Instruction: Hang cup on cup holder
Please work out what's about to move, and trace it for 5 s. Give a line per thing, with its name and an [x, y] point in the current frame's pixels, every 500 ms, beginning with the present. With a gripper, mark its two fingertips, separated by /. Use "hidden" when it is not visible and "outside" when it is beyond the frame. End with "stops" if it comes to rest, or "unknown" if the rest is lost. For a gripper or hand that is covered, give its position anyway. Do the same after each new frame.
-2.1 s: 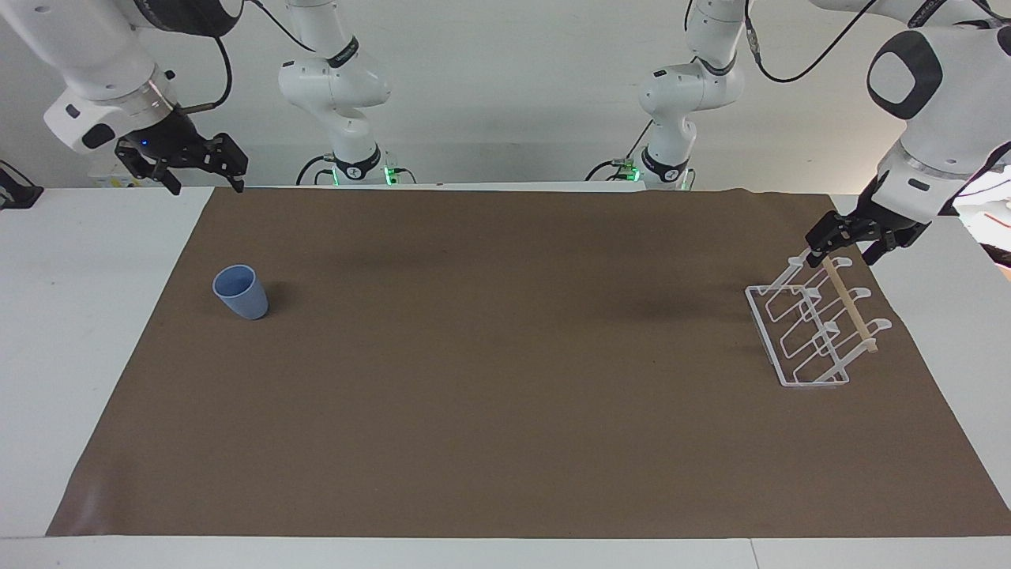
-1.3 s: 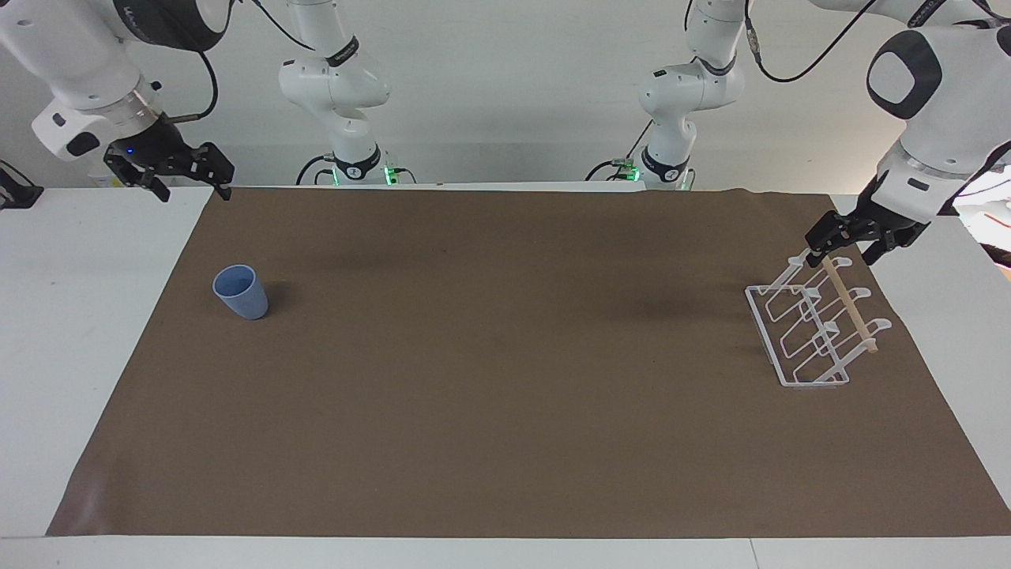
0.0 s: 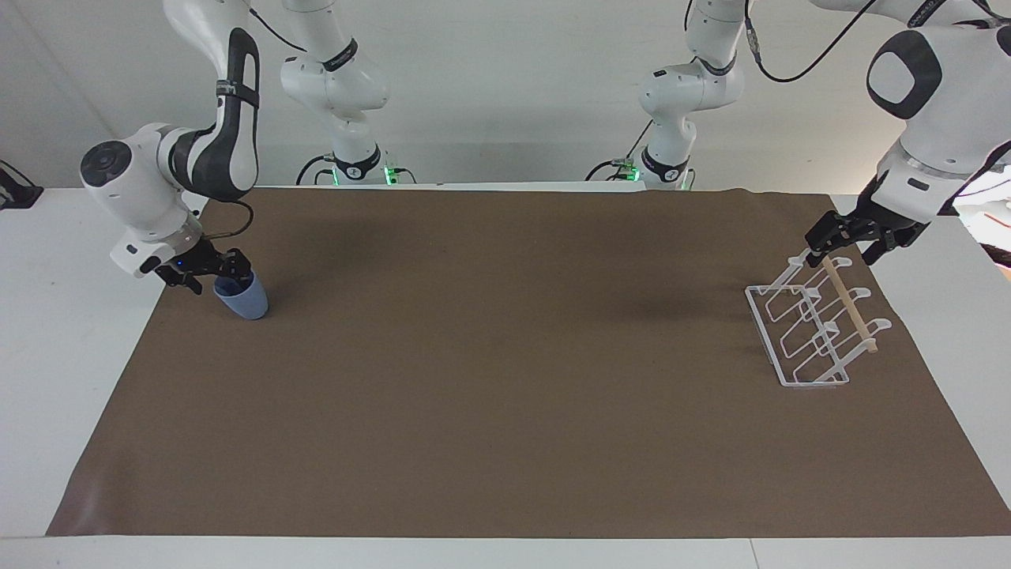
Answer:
blue cup: [240, 292] [240, 292] [244, 284] [367, 226] [509, 199] [560, 198] [568, 200] [570, 203] stops
robot's left gripper: [816, 261]/[868, 259] [816, 261]/[868, 258] [816, 254]/[868, 252] [819, 257]/[864, 246] [738, 269]/[758, 240] [706, 259]/[695, 218] [648, 231]/[639, 186] [617, 229]/[609, 185] [604, 241]/[593, 198] [590, 233]/[583, 201] [589, 233]/[582, 201]
robot's right gripper: [201, 291]/[244, 285] [218, 295]/[235, 292] [236, 281]/[238, 281] [353, 237]/[355, 236] [489, 210]/[491, 209] [546, 205]/[547, 204] [554, 208]/[555, 207] [555, 210]/[556, 209] [554, 210]/[556, 209] [553, 212]/[554, 211] [545, 214]/[556, 207]

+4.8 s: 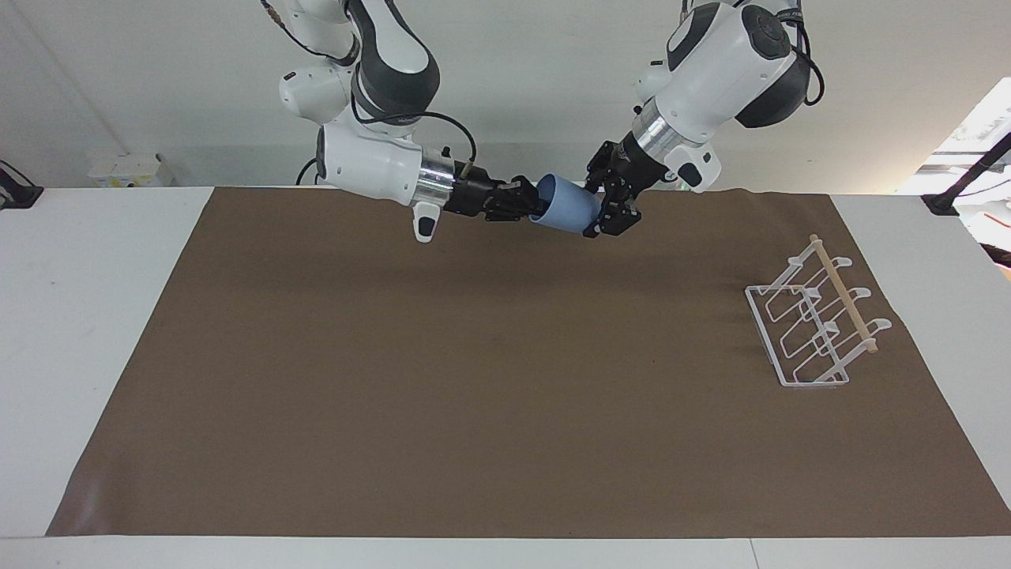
blue cup: [566, 205] [576, 212] [669, 243] [767, 270] [836, 287] [865, 301] [873, 303] [851, 303] [840, 309] [831, 319] [813, 339]
robot's left gripper: [590, 233]/[583, 201] [601, 239]/[595, 208] [693, 267]/[685, 237] [809, 290]/[805, 257] [868, 302]/[865, 265] [904, 322]/[895, 285] [907, 319]/[894, 282] [876, 317]/[865, 282] [873, 319]/[860, 285] [863, 332]/[852, 299] [863, 346]/[846, 302]
robot's right gripper: [553, 212]/[555, 211] [500, 221]/[522, 207] [372, 230]/[412, 217] [239, 222]/[288, 220] [192, 175]/[249, 180] [186, 187]/[243, 192] [185, 186]/[242, 191] [185, 192]/[241, 197] [182, 187]/[239, 189] stops

